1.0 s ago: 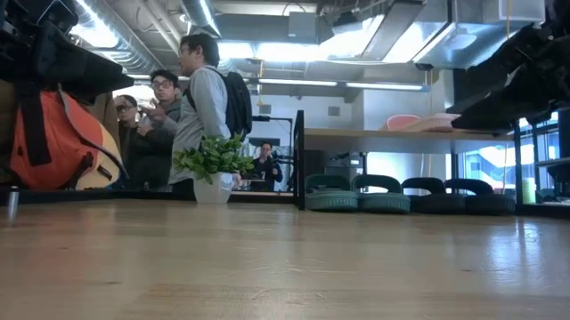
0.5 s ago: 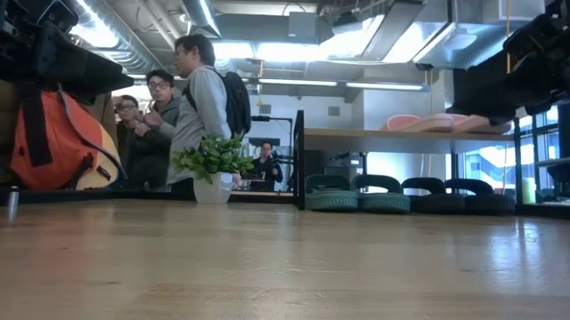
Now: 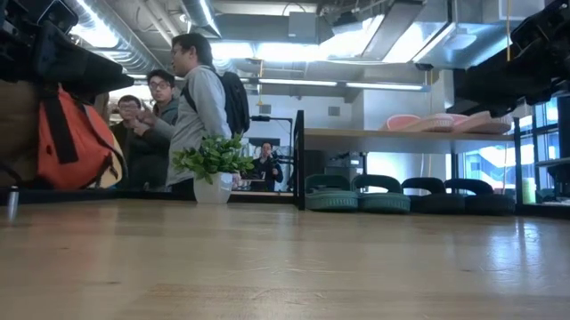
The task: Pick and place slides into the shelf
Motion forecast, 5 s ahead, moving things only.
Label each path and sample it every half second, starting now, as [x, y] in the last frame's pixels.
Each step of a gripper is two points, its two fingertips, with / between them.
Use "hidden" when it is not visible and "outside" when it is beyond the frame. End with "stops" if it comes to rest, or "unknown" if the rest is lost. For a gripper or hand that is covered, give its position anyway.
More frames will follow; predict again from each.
robot's left gripper: [131, 79]/[120, 70] [133, 69]/[125, 58] [108, 6]/outside [107, 8]/outside [105, 15]/outside [111, 30]/[88, 15] [112, 36]/[89, 23] stops

